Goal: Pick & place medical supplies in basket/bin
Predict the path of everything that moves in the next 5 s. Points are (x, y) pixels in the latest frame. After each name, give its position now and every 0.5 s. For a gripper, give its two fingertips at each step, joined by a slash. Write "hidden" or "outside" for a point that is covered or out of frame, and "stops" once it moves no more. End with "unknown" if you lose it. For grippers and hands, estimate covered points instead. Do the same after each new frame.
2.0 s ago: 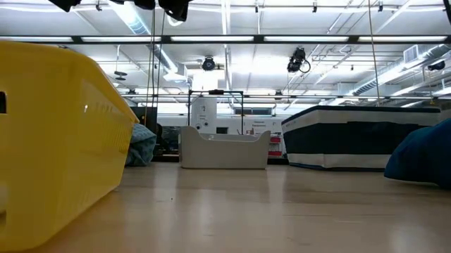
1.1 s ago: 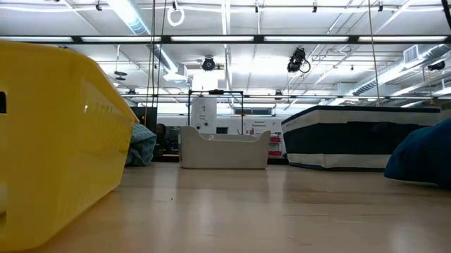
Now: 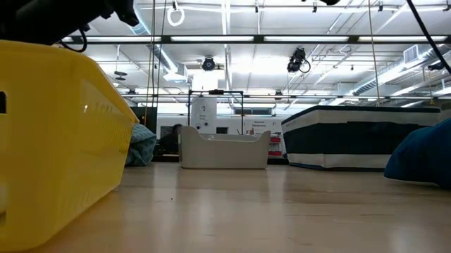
white plastic bottle: hidden hidden hidden hidden (169, 2) (168, 6) (140, 28) (72, 23) (50, 27) (41, 33) (33, 39)
robot's left gripper: outside outside outside outside outside outside (161, 8)/(155, 3) outside outside (59, 28)/(40, 19) (40, 31)/(19, 21)
robot's right gripper: outside outside outside outside (169, 2)/(171, 6) (176, 43)/(178, 50) (208, 94)/(205, 98) (223, 110)/(220, 114) (225, 111)/(221, 115) (232, 116)/(228, 120) (235, 117)/(231, 121)

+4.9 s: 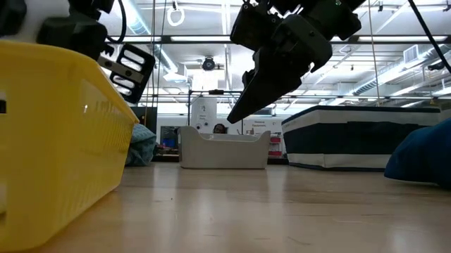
white plastic bottle: (34, 38) (40, 37) (34, 56) (7, 102) (4, 119) stops
robot's left gripper: (41, 29)/(19, 18) (51, 34)/(8, 13) (87, 37)/outside (152, 1)/outside outside (164, 26)/(136, 11) (171, 36)/(150, 22) (160, 35)/(145, 23) (154, 54)/(144, 45) (155, 55)/(147, 47) (156, 51)/(148, 44)
robot's right gripper: (235, 116)/(230, 121) (235, 117)/(231, 121) (239, 115)/(233, 120) (231, 108)/(227, 114) (179, 28)/(178, 38) outside outside (327, 11)/(318, 22) (328, 40)/(321, 49) (321, 50)/(318, 58) (316, 62)/(315, 68)

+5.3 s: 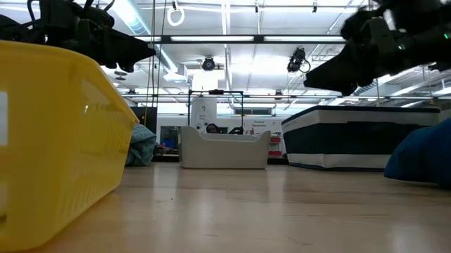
dark blue cloth: (434, 155) (434, 155) (434, 155) (424, 158) (401, 160) (375, 151) (357, 147) (339, 143) (337, 145) (337, 148) (331, 150)
robot's left gripper: (156, 51)/(148, 44) (156, 52)/(148, 45) (156, 52)/(148, 45) (156, 53)/(148, 45) (156, 53)/(148, 46) (156, 54)/(149, 47) (157, 55)/(150, 48) (157, 56)/(149, 49) (156, 59)/(149, 52) (156, 58)/(148, 50) (157, 65)/(148, 57)
robot's right gripper: (306, 76)/(304, 83) (363, 61)/(359, 77) outside outside (428, 199)/(424, 198) (319, 169)/(319, 169) (263, 94)/(263, 94) (286, 84)/(285, 86) (311, 80)/(300, 101) (360, 204)/(337, 198) (319, 201)/(314, 197)

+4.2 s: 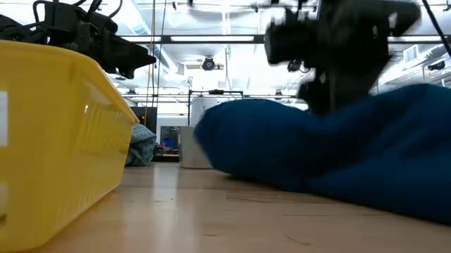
dark blue cloth: (340, 148) (334, 149) (329, 151) (320, 140) (301, 79) (301, 56) (311, 52) (332, 90) (333, 113) (327, 125) (324, 128)
robot's left gripper: (156, 59)/(148, 51) (156, 60)/(147, 52) (158, 69)/(150, 61) stops
robot's right gripper: (339, 133)/(321, 144) (343, 207)/(325, 197) (306, 196)/(305, 195) (272, 108)/(272, 108) (271, 43)/(272, 43) (284, 5)/(286, 4) (298, 23)/(300, 22) (320, 65)/(322, 64) (329, 106)/(330, 105) (331, 135)/(332, 135) (323, 142)/(327, 138)

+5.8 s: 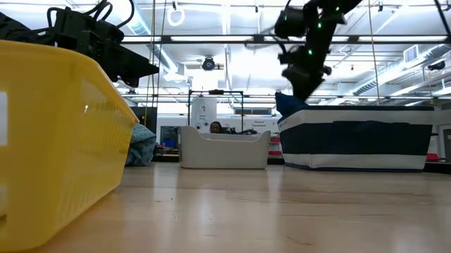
robot's left gripper: (159, 68)/(149, 61) (159, 69)/(150, 61) (159, 69)/(150, 61) (159, 69)/(150, 61) (161, 72)/(151, 64) (162, 78)/(155, 68) (168, 67)/(158, 46) (142, 91)/(141, 83) (102, 117)/(103, 118) (96, 151)/(97, 156) (101, 164)/(106, 170)
robot's right gripper: (296, 105)/(304, 102) (255, 73)/(255, 73) outside outside (247, 26)/(247, 26) (309, 80)/(309, 80) (316, 89)/(313, 92) (320, 104)/(315, 109) (321, 108)/(316, 113) stops

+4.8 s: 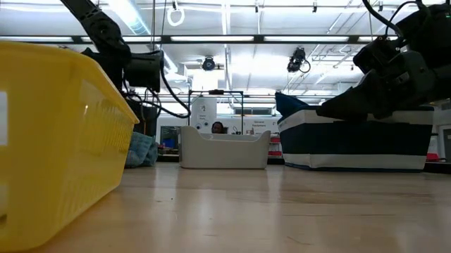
grey-teal towel: (132, 148) (136, 148) (152, 103) (170, 48) (229, 42) (280, 56) (302, 71) (308, 82) (315, 94) (317, 98) (318, 97)
robot's left gripper: (97, 165)/(101, 171) (110, 161)/(111, 162) (147, 114)/(148, 114) (174, 47)/(175, 45) (231, 32)/(232, 31) (281, 54)/(282, 54) (304, 68)/(304, 70) (309, 92)/(308, 94) (313, 82)/(310, 92) (318, 31)/(317, 35) (316, 12)/outside
robot's right gripper: (322, 108)/(316, 113) (322, 108)/(316, 113) (323, 110)/(317, 115) (324, 113)/(318, 118) (326, 112)/(319, 118) (326, 112)/(319, 118) (326, 113)/(319, 118) (326, 113)/(319, 119) (326, 114)/(320, 119) (327, 116)/(320, 122) (328, 121)/(322, 125)

